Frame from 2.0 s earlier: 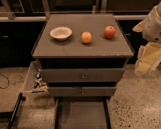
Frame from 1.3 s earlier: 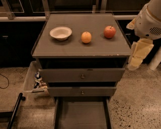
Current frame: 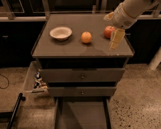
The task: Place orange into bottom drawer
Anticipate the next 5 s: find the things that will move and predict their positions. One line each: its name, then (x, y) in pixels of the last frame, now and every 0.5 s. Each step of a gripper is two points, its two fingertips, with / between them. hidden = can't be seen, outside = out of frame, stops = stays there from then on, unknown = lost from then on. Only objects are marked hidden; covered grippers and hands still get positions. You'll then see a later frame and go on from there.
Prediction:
robot gripper: (112, 50)/(104, 18) (109, 50)/(103, 18) (101, 49)/(100, 18) (94, 48)/(96, 21) (90, 49)/(93, 25) (89, 49)/(93, 28) (89, 48)/(93, 30) (88, 46)/(92, 32) (87, 44)/(90, 35) stops

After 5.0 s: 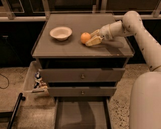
orange: (86, 38) (86, 38) (86, 38) (86, 38) (86, 37) (86, 37) (88, 36) (94, 42) (103, 51) (105, 64) (104, 73)
robot gripper: (87, 44)/(89, 35) (85, 46)/(89, 30) (83, 46)/(87, 29) (83, 44)/(86, 31) (82, 42)/(85, 33) (82, 42)/(85, 33) (84, 42)/(87, 31) (91, 49)/(92, 37) (99, 57)/(100, 44) (100, 70)/(103, 57) (100, 79)/(102, 67)

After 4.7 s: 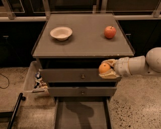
orange: (105, 69) (104, 75) (105, 84) (105, 93) (103, 97) (102, 99) (100, 104) (97, 108) (96, 110) (94, 110) (92, 110)
robot gripper: (100, 75)/(102, 63) (100, 81)/(102, 69) (100, 90)/(102, 78) (101, 98)/(103, 87) (101, 103)/(101, 92) (100, 104)/(100, 94) (97, 109)/(98, 99) (95, 113)/(96, 103) (93, 114)/(94, 105) (91, 114)/(93, 105) (89, 114)/(90, 105)

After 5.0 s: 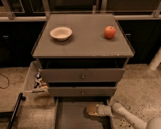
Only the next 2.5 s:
orange: (92, 110) (89, 110) (87, 110) (87, 111) (87, 112) (87, 113)
robot gripper: (89, 114)/(90, 105) (87, 114)/(88, 106) (85, 115)/(86, 106) (85, 116)/(86, 107) (85, 117)/(86, 108) (85, 117)/(86, 108)

